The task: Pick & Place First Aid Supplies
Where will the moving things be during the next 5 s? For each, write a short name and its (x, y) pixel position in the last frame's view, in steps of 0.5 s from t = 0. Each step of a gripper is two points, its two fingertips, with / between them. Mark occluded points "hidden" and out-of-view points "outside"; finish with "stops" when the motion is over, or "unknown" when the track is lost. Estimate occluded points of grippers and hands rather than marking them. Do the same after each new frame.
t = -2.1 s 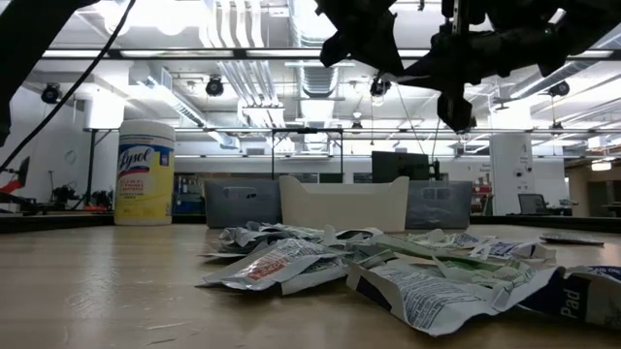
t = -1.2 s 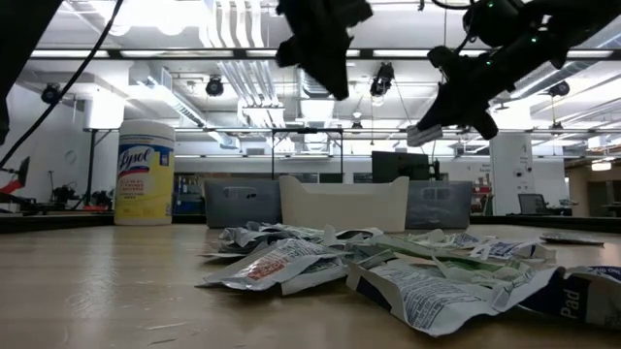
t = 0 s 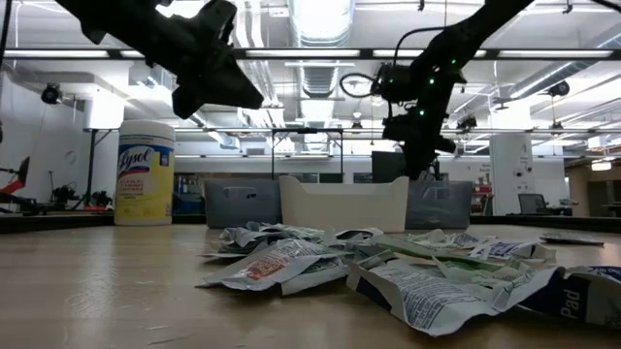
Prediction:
white striped packet: (419, 182) (431, 198) (425, 213) stops
flat dark packet: (572, 239) (572, 239) (572, 239) (572, 239) (572, 239) (572, 239) (572, 239) (572, 239) (560, 222) (530, 179) (384, 52)
robot's right gripper: (410, 184)/(410, 184) (413, 190)/(417, 191) (458, 126)/(465, 129) (524, 73)/(525, 85) (569, 136)/(566, 144) (572, 189)/(568, 191) (573, 217)/(566, 216) (571, 242)/(563, 238) (564, 241)/(563, 241) (523, 180)/(523, 180) (381, 62)/(381, 62)

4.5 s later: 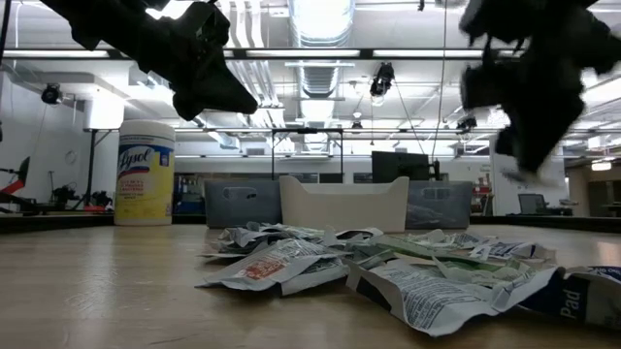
flat dark packet: (530, 179) (384, 52) (343, 117) hidden hidden hidden hidden hidden hidden hidden hidden
robot's left gripper: (257, 106)/(258, 103) (257, 106)/(258, 102) (258, 105)/(259, 101) (257, 105)/(259, 102) (257, 106)/(259, 102) (257, 106)/(259, 102) (257, 106)/(258, 102) (258, 105)/(259, 102) (254, 114)/(255, 110) (243, 127)/(243, 123) (198, 112)/(197, 107)
robot's right gripper: (523, 180)/(523, 180) (381, 62)/(381, 62) (345, 120)/(345, 120) (346, 177)/(346, 177) (344, 197)/(344, 197) (343, 202)/(344, 201) (363, 132)/(366, 140) (413, 44)/(412, 58) (489, 62)/(483, 78) (551, 154)/(546, 168) (491, 183)/(492, 191)

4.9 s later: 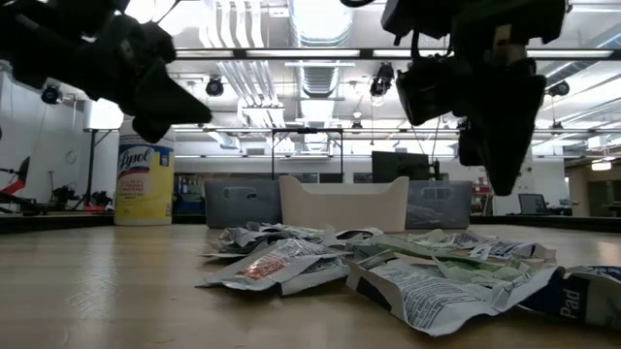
crumpled blue and white wipe packet: (513, 252) (513, 252) (513, 252) (516, 252) (520, 252) (524, 251) (537, 251) (548, 252) (550, 252) stops
robot's left gripper: (208, 112)/(207, 107) (176, 100)/(174, 96) (158, 106)/(156, 102) stops
robot's right gripper: (504, 183)/(504, 191) (512, 201)/(517, 208) (517, 217)/(523, 223) (518, 251)/(529, 256) (537, 274)/(540, 274) (546, 268)/(546, 268) (559, 266)/(559, 266) (555, 266)/(557, 264) (541, 242)/(541, 242) (533, 239)/(533, 241) (549, 262)/(550, 261)

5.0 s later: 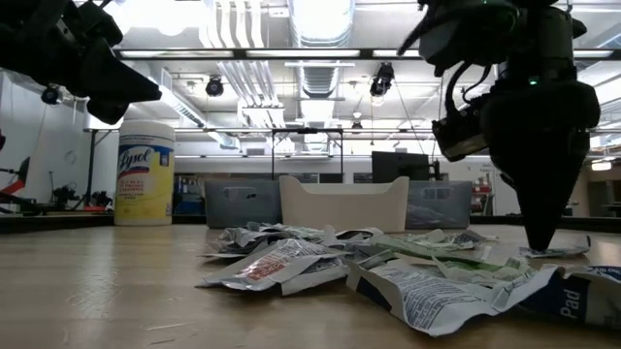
crumpled blue and white wipe packet: (554, 250) (592, 246) (580, 189) (425, 113) hidden hidden hidden hidden hidden hidden hidden
robot's left gripper: (160, 105)/(159, 101) (161, 105)/(159, 101) (162, 102)/(160, 98) (162, 102)/(160, 98) (163, 101)/(161, 97) (165, 104)/(164, 100) (165, 105)/(164, 102) (165, 106)/(163, 102) (163, 108)/(162, 105) (163, 108)/(162, 104) (157, 118)/(155, 115)
robot's right gripper: (549, 262)/(550, 261) (600, 263)/(600, 263) (566, 190)/(566, 190) (381, 74)/(381, 74) (353, 131)/(353, 131) (339, 184)/(339, 184) (329, 194)/(330, 194) (343, 163)/(347, 163) (358, 74)/(359, 82) (464, 66)/(460, 76) (556, 117)/(537, 138)

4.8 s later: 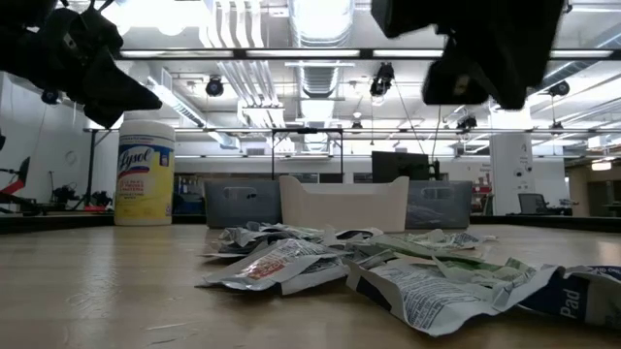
white packet with blue print: (599, 275) (599, 275) (599, 275) (599, 275) (597, 275) (587, 270) (489, 172) (333, 94) (308, 108) (349, 141) (346, 149)
robot's right gripper: (531, 89)/(518, 107) (557, 146)/(532, 171) outside/(584, 239) outside/(618, 259) outside/(609, 317) (618, 309)/(617, 309) (517, 178)/(517, 179) (297, 78)/(297, 78) (316, 120)/(316, 120) (365, 141)/(365, 141) (349, 154)/(349, 154)

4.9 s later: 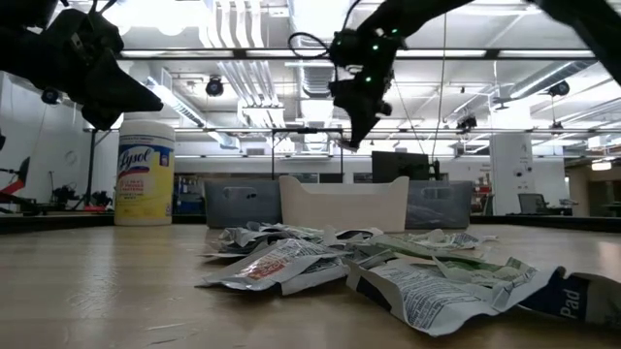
white packet with blue print: (345, 144) (348, 166) (349, 183) hidden hidden hidden hidden hidden hidden hidden hidden
robot's left gripper: (160, 115)/(160, 112) (160, 115)/(159, 112) (159, 117)/(159, 113) (158, 119)/(157, 116) (158, 119)/(158, 116) (157, 126)/(156, 123) stops
robot's right gripper: (354, 147)/(354, 147) (349, 192)/(349, 192) (359, 201)/(359, 201) (363, 210)/(364, 210) (367, 183)/(371, 183) (348, 101)/(353, 108) (361, 41)/(359, 54) (463, 104)/(454, 109) (473, 165)/(476, 169) (474, 197)/(483, 200) (470, 226)/(481, 226)

